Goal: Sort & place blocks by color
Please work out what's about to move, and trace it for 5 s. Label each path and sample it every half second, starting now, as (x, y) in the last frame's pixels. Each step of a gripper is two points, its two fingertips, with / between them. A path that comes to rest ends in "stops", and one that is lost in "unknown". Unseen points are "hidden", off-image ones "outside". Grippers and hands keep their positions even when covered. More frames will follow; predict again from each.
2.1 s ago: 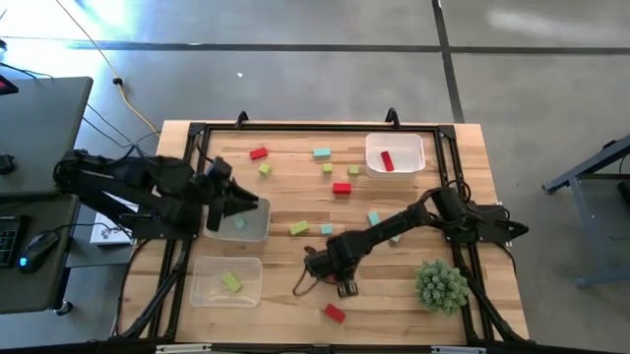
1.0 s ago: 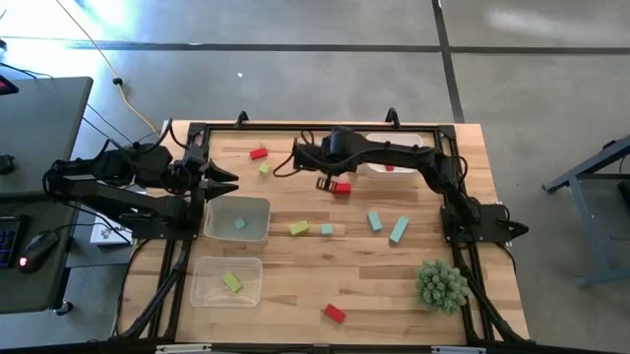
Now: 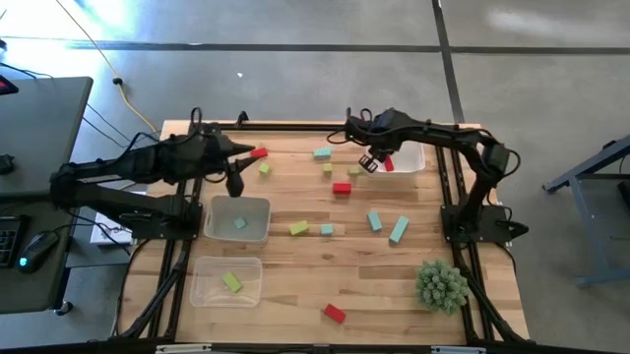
green cube: (265, 170) (265, 170) (265, 170) (265, 170) hidden hidden hidden hidden (283, 170) (288, 168) (295, 166)
robot's left gripper: (256, 148)/(259, 156) (262, 135)/(266, 142) (263, 136)/(271, 144) (262, 150)/(271, 156) (258, 162)/(268, 168) (257, 168)/(267, 173) (258, 167)/(266, 172) (265, 173)/(269, 176) (276, 173)/(279, 176) (288, 167)/(290, 169) (296, 168)/(295, 169)
robot's right gripper: (383, 151)/(387, 147) (389, 155)/(393, 152) (388, 156)/(395, 150) (388, 156)/(395, 149) (388, 154)/(395, 147) (386, 153)/(393, 146) (386, 153)/(393, 146) (383, 156)/(390, 150) (373, 163)/(380, 159) (345, 155)/(351, 151) (321, 161)/(326, 153)

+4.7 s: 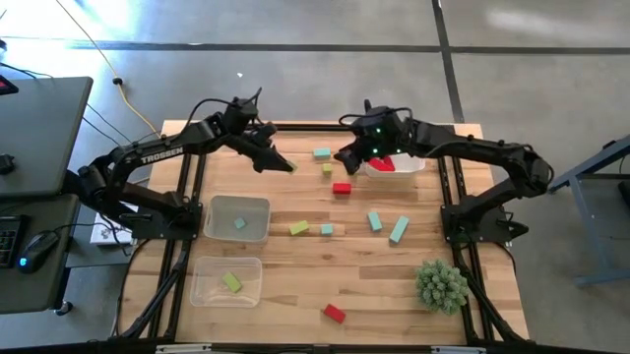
green cube: (291, 167) (297, 165) (304, 156) (301, 170) (275, 196) hidden hidden hidden (213, 267) stops
robot's left gripper: (291, 167)/(291, 169) (299, 165)/(297, 166) (307, 156)/(306, 156) (304, 168)/(304, 169) (278, 202)/(281, 205) (237, 241)/(241, 246) (224, 265)/(226, 272) (219, 269)/(223, 280) (228, 261)/(234, 270) (253, 216)/(260, 224) (270, 159)/(279, 166)
robot's right gripper: (334, 157)/(338, 152) (316, 164)/(321, 151) (313, 166)/(317, 150) (316, 158)/(321, 142) (320, 146)/(327, 131) (326, 134)/(333, 120) (330, 131)/(338, 118) (334, 133)/(341, 120) (337, 140)/(343, 127) (341, 160)/(345, 149) (342, 173)/(345, 162)

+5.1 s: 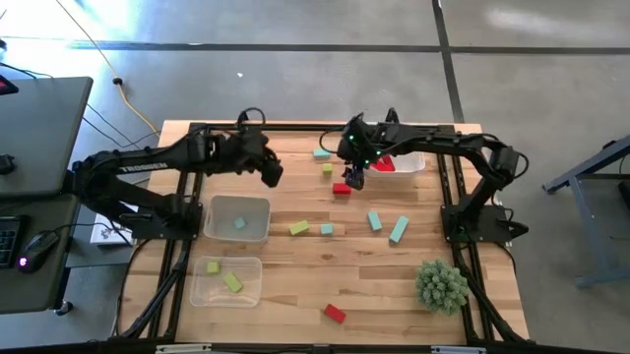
red block: (342, 188) (342, 188) (342, 188) (340, 185) (339, 182) hidden (387, 160) (390, 160) (395, 160) (401, 159) (405, 158)
robot's left gripper: (271, 154)/(279, 160) (273, 146)/(280, 154) (271, 142)/(278, 150) (269, 137)/(276, 145) (265, 130)/(271, 139) (263, 125)/(269, 134) (273, 127)/(278, 136) (277, 132)/(281, 141) (284, 144)/(288, 154) (289, 156)/(292, 168) (295, 178)/(298, 191)
robot's right gripper: (342, 177)/(345, 166) (341, 193)/(343, 182) (343, 195)/(345, 184) (342, 196)/(344, 191) (342, 178)/(345, 173) (371, 137)/(377, 133) (389, 155)/(396, 153) (390, 163)/(396, 161) (389, 161)/(401, 158) (383, 163)/(396, 160) (371, 161)/(384, 157)

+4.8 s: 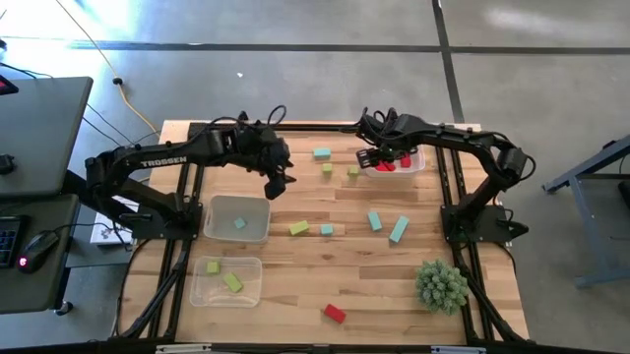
long green block: (299, 227) (299, 227) (299, 227) (299, 227) (299, 227) (296, 229) (277, 237) (263, 243) hidden hidden hidden
robot's left gripper: (293, 167)/(295, 181) (296, 195)/(300, 207) (296, 212)/(300, 224) (293, 221)/(298, 233) (294, 221)/(298, 232) (296, 226)/(298, 231) (289, 232)/(291, 238) (248, 245)/(249, 252) (225, 266)/(225, 273) (216, 272)/(216, 285) (216, 271)/(216, 284)
robot's right gripper: (376, 161)/(388, 158) (365, 162)/(378, 159) (359, 168)/(371, 163) (358, 170)/(369, 165) (358, 171)/(369, 165) (357, 172)/(369, 166) (354, 183)/(365, 176) (342, 201)/(350, 192) (330, 208)/(335, 197) (330, 209)/(334, 198) (329, 223)/(329, 210)

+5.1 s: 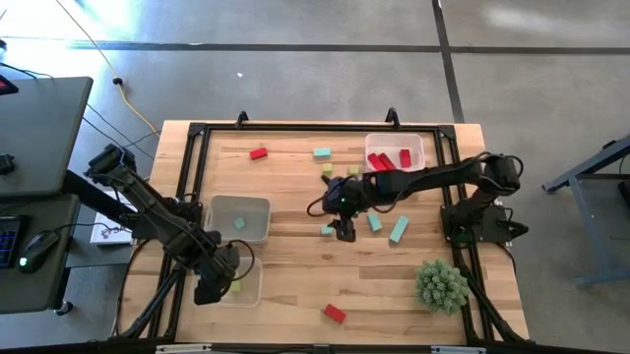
light blue cube: (327, 229) (327, 229) (327, 229) (326, 227) (325, 225) (318, 210) (306, 174) (303, 150) (304, 148) hidden hidden
robot's left gripper: (216, 270)/(216, 284) (224, 255)/(224, 268) (247, 228)/(250, 240) (254, 211)/(258, 223) (259, 198)/(264, 210) (260, 172)/(266, 182) (267, 139)/(274, 145) (289, 138)/(294, 142) (298, 144)/(303, 147) stops
robot's right gripper: (328, 226)/(328, 213) (326, 233)/(325, 220) (327, 236)/(327, 223) (328, 236)/(328, 224) (327, 233)/(328, 227) (318, 215)/(319, 209) (300, 174)/(302, 168) (305, 149)/(307, 143) (308, 147)/(310, 141) (302, 148)/(304, 142) (300, 146)/(302, 140)

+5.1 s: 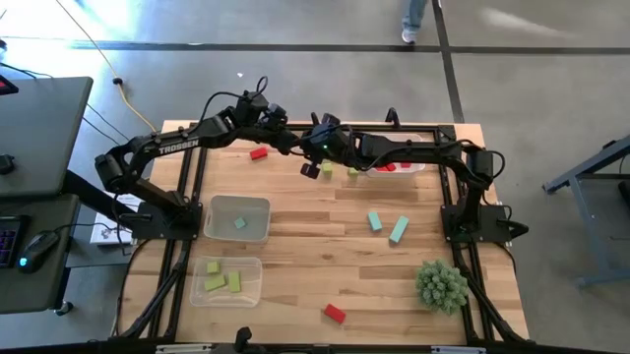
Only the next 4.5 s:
light blue cube: hidden hidden (287, 147) (258, 168) hidden hidden hidden hidden (247, 212) (247, 212)
robot's left gripper: (303, 141)/(305, 142) (304, 142)/(305, 143) (289, 144)/(290, 145) (248, 175)/(250, 177) (237, 202)/(238, 205) (236, 207)/(238, 213) (241, 201)/(244, 207) (247, 176)/(251, 183) stops
robot's right gripper: (300, 145)/(303, 139) (300, 147)/(304, 137) (300, 151)/(306, 139) (302, 147)/(309, 136) (311, 148)/(318, 139) (316, 150)/(323, 141) (321, 150)/(326, 141) (322, 161)/(323, 150) (327, 172)/(328, 162) (329, 172)/(330, 162)

